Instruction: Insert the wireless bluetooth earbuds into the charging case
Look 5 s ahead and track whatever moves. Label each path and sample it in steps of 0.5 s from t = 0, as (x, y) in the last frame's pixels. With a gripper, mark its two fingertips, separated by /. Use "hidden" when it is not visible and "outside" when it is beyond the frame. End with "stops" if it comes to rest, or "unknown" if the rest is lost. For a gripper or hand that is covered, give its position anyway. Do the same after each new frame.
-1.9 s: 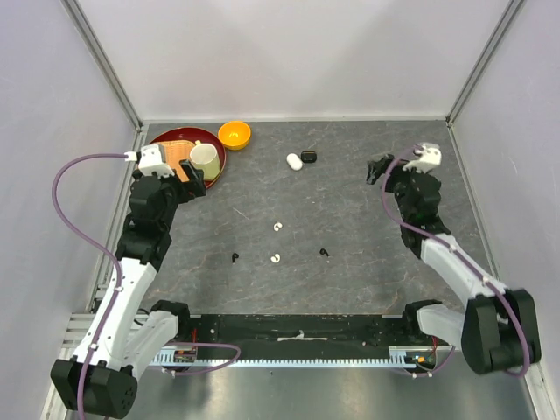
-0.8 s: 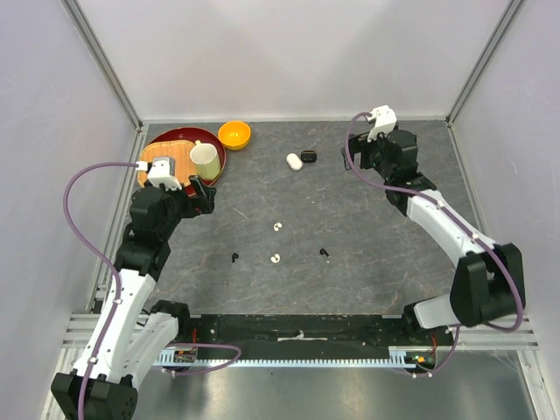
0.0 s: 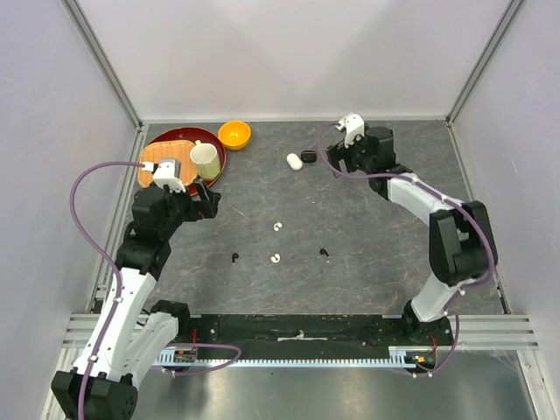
white charging case: (294, 161) (294, 161) (294, 161) (294, 161) (294, 161) (293, 161) (290, 161) (297, 163) (319, 202) (319, 218) (309, 220)
robot's left gripper: (191, 195)/(218, 194) (190, 198)/(217, 196) (190, 198)/(217, 196) (191, 199)/(218, 197) (191, 200)/(218, 198) (191, 200)/(218, 198) (193, 196)/(220, 195) (207, 198)/(231, 199) (223, 206)/(243, 208) (247, 209)/(261, 212) (273, 218)/(288, 222)
robot's right gripper: (329, 162)/(351, 147) (299, 157)/(318, 144) (290, 162)/(306, 152) (290, 168)/(304, 159) (290, 169)/(303, 162) (291, 169)/(300, 164) (291, 174)/(299, 168) (296, 171)/(305, 166) (317, 216)/(327, 209) (319, 229)/(327, 220) (309, 230)/(314, 219)

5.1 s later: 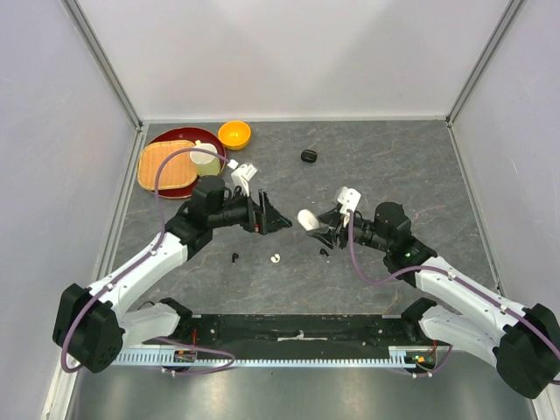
white charging case: (308, 220) (307, 227) (308, 228) (309, 229) (307, 228) (271, 213) (265, 207) (271, 203) (275, 203) (277, 204) (278, 206)
robot's left gripper: (276, 219)/(291, 223) (294, 221)/(307, 224) (301, 224)/(310, 226) (305, 227)/(311, 228) (306, 226)/(309, 226) (267, 209)/(271, 211) (263, 204)/(267, 209) (269, 200)/(273, 205) (275, 201)/(279, 206) stops
robot's right gripper: (308, 231)/(314, 220) (306, 239)/(311, 227) (306, 239)/(311, 228) (307, 240)/(312, 228) (308, 239)/(317, 222) (309, 209)/(331, 193) (287, 197)/(302, 193) (287, 194)/(292, 205) (288, 194)/(288, 211) (283, 198)/(281, 213) (283, 197)/(280, 210)

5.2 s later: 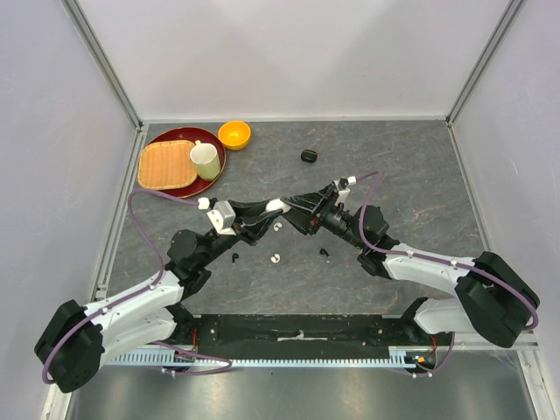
white charging case: (278, 207) (277, 206) (277, 207) (276, 207) (275, 208) (274, 208) (273, 208) (271, 209) (269, 211) (269, 220) (273, 231)
robot's left gripper: (277, 202)/(281, 208) (277, 202)/(281, 207) (275, 201)/(286, 217) (277, 201)/(285, 213) (278, 202)/(285, 211) (278, 199)/(287, 212) (278, 200)/(288, 213) (281, 203)/(285, 209) (277, 207)/(281, 213) (279, 217)/(283, 223) (282, 228)/(285, 235)
robot's right gripper: (282, 199)/(279, 209) (282, 199)/(279, 208) (281, 200)/(278, 208) (281, 200)/(278, 208) (280, 201)/(278, 209) (279, 202)/(277, 210) (279, 201)/(276, 209) (277, 202)/(274, 209) (286, 195)/(284, 209) (299, 200)/(318, 187) (294, 229)/(310, 213)

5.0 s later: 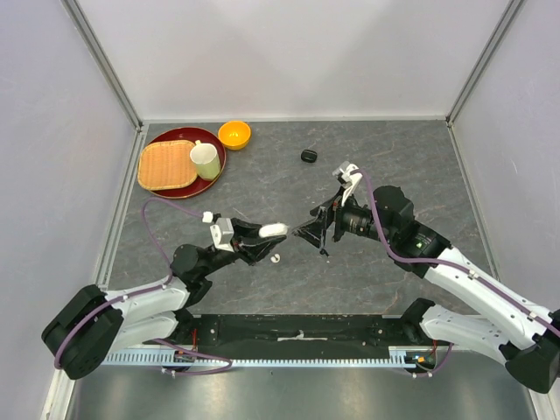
white charging case: (273, 231) (275, 232) (275, 232) (275, 232) (275, 231) (274, 234) (269, 235) (252, 239) (239, 241) (233, 241) (231, 241)
robot's left gripper: (282, 228)/(285, 235) (285, 230)/(287, 237) (287, 229)/(289, 236) (287, 230)/(289, 238) (286, 230)/(288, 237) (284, 235)/(286, 243) (278, 235)/(280, 243) (262, 237)/(265, 245) (253, 234)/(257, 243) (245, 233)/(249, 242) (243, 233)/(248, 241)
robot's right gripper: (294, 230)/(310, 213) (287, 233)/(300, 216) (285, 236)/(298, 220) (282, 234)/(294, 219) (280, 232)/(292, 218) (277, 223)/(291, 209) (299, 197)/(319, 184) (323, 205)/(346, 200) (303, 223)/(320, 222) (282, 239)/(291, 239) (277, 256)/(284, 258)

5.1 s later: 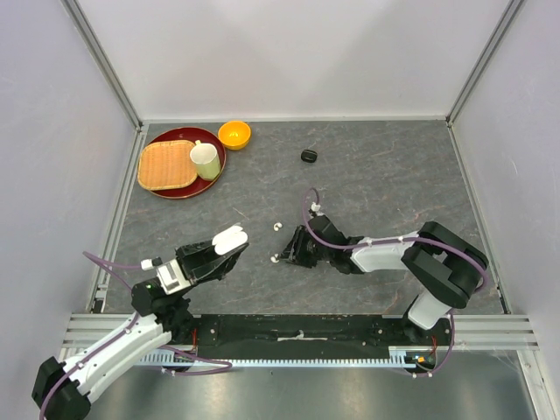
white charging case: (230, 241) (228, 240) (226, 239) (225, 239) (225, 239) (225, 239) (223, 239) (221, 238) stops
robot's left gripper: (243, 233)/(247, 242) (240, 232)/(245, 241) (238, 232)/(243, 241) (238, 231)/(243, 240) (237, 231)/(242, 239) (237, 231)/(242, 240) (235, 231)/(240, 239) (234, 230)/(239, 238) stops
robot's right gripper: (279, 257)/(287, 260) (276, 258)/(282, 261) (276, 259)/(281, 262) (274, 259)/(278, 261) (272, 257)/(277, 260) (271, 256)/(278, 259) (274, 255)/(281, 258) (273, 255)/(278, 257) (272, 255)/(277, 257) (270, 253)/(276, 256) (268, 252)/(275, 255)

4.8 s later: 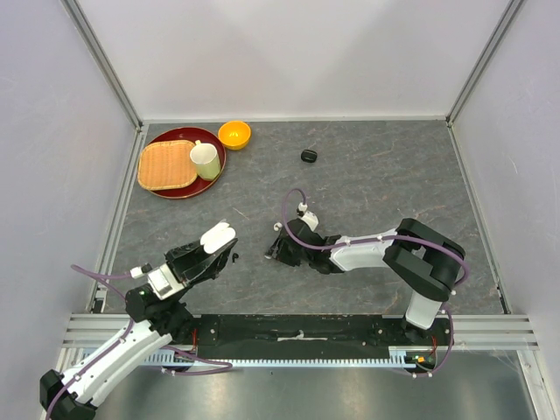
white charging case: (218, 238) (217, 238) (218, 238) (217, 238) (216, 238) (215, 237) (219, 238) (229, 240) (239, 241) (248, 243) (255, 243)
white earbud: (269, 255) (269, 255) (269, 255) (269, 255) (267, 255) (267, 254) (272, 246) (288, 227) (304, 207) (306, 206) (293, 226)
robot's left gripper: (230, 229)/(236, 237) (230, 229)/(236, 237) (231, 229)/(236, 237) (230, 229)/(236, 237) (228, 228)/(234, 236) (228, 228)/(233, 236) (229, 228)/(234, 236) (241, 227)/(246, 235) (253, 235)/(257, 243) (258, 239)/(262, 247) (269, 240)/(272, 248)
robot's right gripper: (268, 253)/(275, 255) (268, 251)/(277, 254) (272, 252)/(279, 255) (270, 252)/(277, 254) (268, 252)/(274, 254) (269, 252)/(269, 252) (273, 242)/(273, 242) (318, 208)/(318, 208) (323, 192)/(323, 192) (311, 203)/(311, 203) (291, 233)/(291, 233)

